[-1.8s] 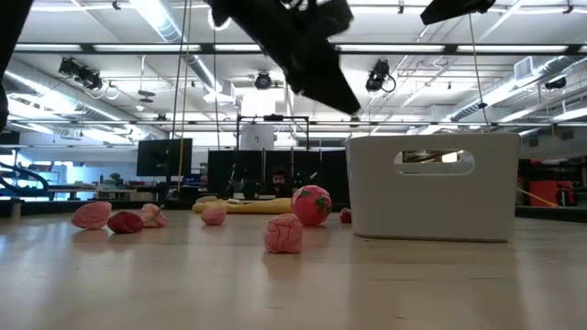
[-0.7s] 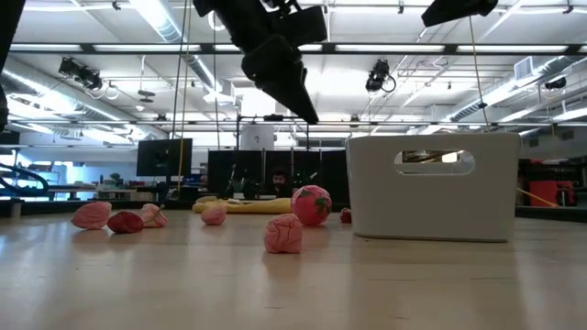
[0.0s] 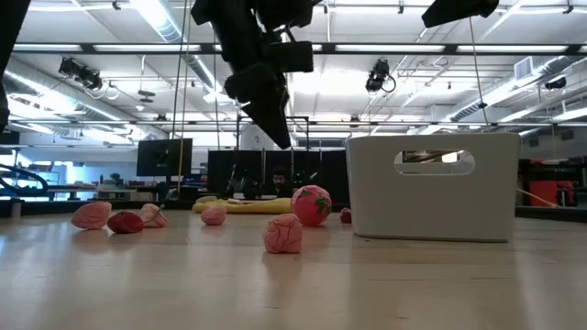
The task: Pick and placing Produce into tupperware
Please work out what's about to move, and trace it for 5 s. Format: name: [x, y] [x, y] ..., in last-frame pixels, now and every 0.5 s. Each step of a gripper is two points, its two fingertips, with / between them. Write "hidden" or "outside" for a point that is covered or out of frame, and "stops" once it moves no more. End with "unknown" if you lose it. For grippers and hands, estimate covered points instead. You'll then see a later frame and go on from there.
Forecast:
large toy strawberry: [311, 205] [311, 205] [313, 205] [320, 205] [330, 204] [341, 203] [347, 204] [352, 206] [358, 208] [371, 207] [369, 184]
white plastic bin: [433, 187] [433, 187] [433, 187] [435, 187] [442, 187] [448, 187] [453, 187] [458, 187] [463, 187] [470, 187] [474, 187]
robot's left gripper: [290, 147]/[288, 148] [295, 182]/[268, 194] [310, 180]/[284, 194] [324, 205]/[297, 222] [328, 206]/[299, 225] [340, 196]/[312, 219] [341, 176]/[315, 195] [354, 177]/[326, 199] [366, 185]/[339, 208] [375, 192]/[351, 216] [373, 184]/[356, 206]
robot's right gripper: [423, 19]/[426, 25] [420, 24]/[423, 29] [419, 26]/[421, 31] [419, 28]/[422, 33] stops

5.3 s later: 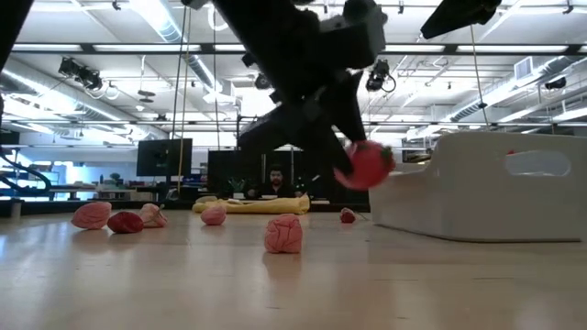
large toy strawberry: [364, 165] [404, 132] [420, 148] hidden hidden hidden hidden hidden hidden hidden hidden
small red berry: [347, 215] [347, 215] [347, 215] [347, 215] [347, 215] [347, 215] [347, 215] [348, 215] [342, 211] [342, 176] [373, 143]
robot's left gripper: [365, 143]/[353, 165] [413, 104]/[408, 123] [416, 129]/[414, 148] [406, 123]/[404, 145] [355, 148]/[367, 157] [336, 191]/[349, 188] [337, 213]/[350, 213] [343, 215]/[354, 215] [346, 216]/[346, 216] [330, 166]/[331, 167] [376, 132]/[377, 133]

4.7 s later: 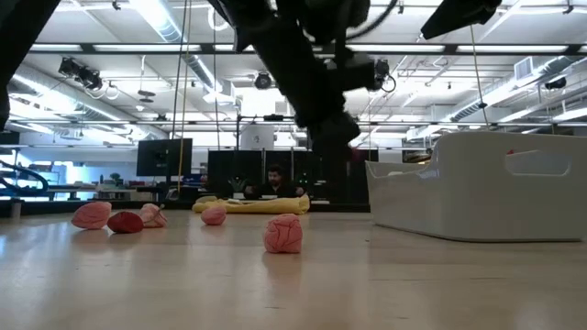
small red berry: [345, 155] [393, 135] [407, 149] hidden hidden hidden hidden hidden hidden hidden hidden
pink wrinkled fruit: [214, 215] [214, 215] [214, 215] [214, 215] [214, 215] [214, 215] [214, 215] [224, 215] [248, 215] [265, 215] [265, 215]
robot's left gripper: [350, 153]/[351, 154] [390, 134]/[391, 134] [401, 146]/[402, 147] [400, 162]/[404, 163] [380, 151]/[387, 158] [252, 143]/[250, 147] [214, 187]/[206, 191] [218, 216]/[212, 222] [256, 210]/[255, 210] [271, 189]/[271, 189] [258, 206]/[254, 214]

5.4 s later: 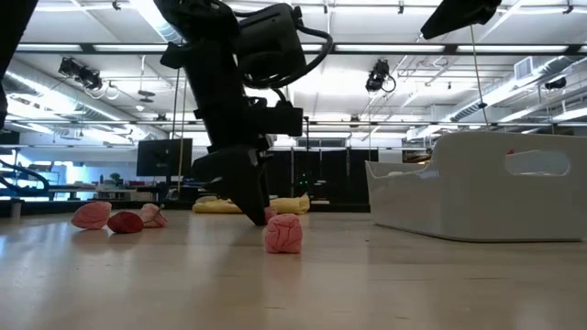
pink wrinkled fruit: [265, 215] [268, 212] [338, 186] [408, 159] [411, 169] hidden hidden hidden hidden hidden hidden
dark red wrinkled fruit: [126, 222] [126, 222] [126, 222] [126, 222] [126, 222] [126, 222] [126, 222] [126, 222] [125, 222] [123, 221] [198, 176]
robot's left gripper: [268, 216]/[265, 227] [274, 214]/[274, 215] [375, 105]/[376, 106] [411, 157]/[413, 157] [405, 152]/[415, 158] [316, 115]/[320, 124] [172, 136]/[177, 138] [136, 176]/[138, 177] [133, 212]/[138, 213] [124, 219]/[127, 221] [164, 202]/[164, 202]

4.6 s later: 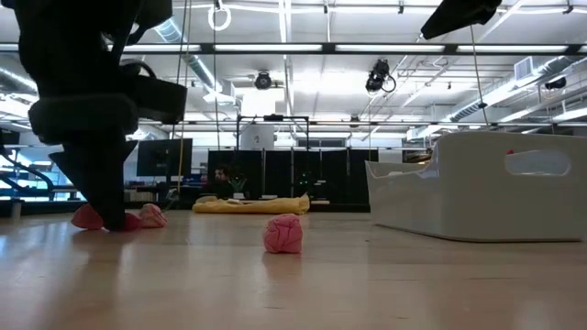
dark red wrinkled fruit: [123, 221] [226, 160] [365, 71] [435, 126] hidden hidden hidden hidden hidden hidden hidden
pink oval wrinkled fruit: [92, 215] [93, 215] [94, 215] [94, 215] [94, 215] [94, 215] [94, 215] [94, 215] [94, 215] [97, 215] [105, 214]
robot's left gripper: [119, 224]/[120, 226] [216, 166]/[216, 166] [374, 63]/[375, 62] [444, 151]/[445, 151] [417, 150]/[427, 153] [267, 123]/[267, 124] [172, 116]/[174, 118] [104, 187]/[109, 186] [103, 188]/[107, 185] [83, 216]/[86, 216] [85, 218]/[86, 218]
robot's right gripper: [422, 32]/[425, 37] [422, 32]/[425, 37] [422, 32]/[425, 37] [422, 32]/[425, 37] [422, 33]/[425, 36] [424, 41]/[426, 44] [425, 43]/[427, 47] [417, 33]/[420, 39] [385, 32]/[388, 39] [349, 48]/[356, 57] [318, 46]/[325, 57]

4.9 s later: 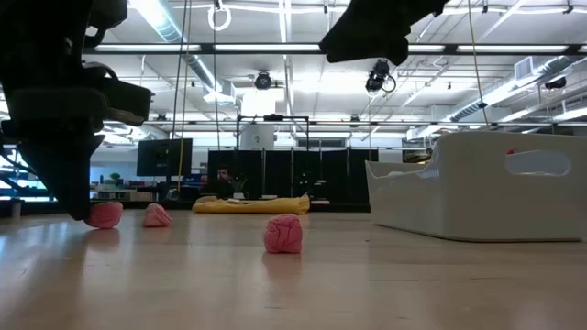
pink oval wrinkled fruit: [103, 214] [111, 214] [119, 214] [147, 192] [196, 147] hidden hidden hidden hidden hidden hidden
robot's left gripper: [84, 218]/[86, 218] [103, 214]/[104, 214] [126, 210]/[129, 211] [125, 230]/[127, 233] [252, 121]/[254, 120] [364, 107]/[367, 105] [449, 151]/[457, 151] [391, 146]/[405, 146] [260, 61]/[265, 59] [205, 28]/[210, 24] [194, 18]/[196, 14]
robot's right gripper: [321, 47]/[328, 58] [323, 44]/[331, 53] [326, 50]/[334, 58] [326, 50]/[333, 59] [326, 57]/[334, 66] [347, 74]/[353, 79] [406, 68]/[414, 72] [410, 97]/[417, 99] [375, 50]/[376, 63] [343, 55]/[339, 71] [316, 105]/[308, 122]

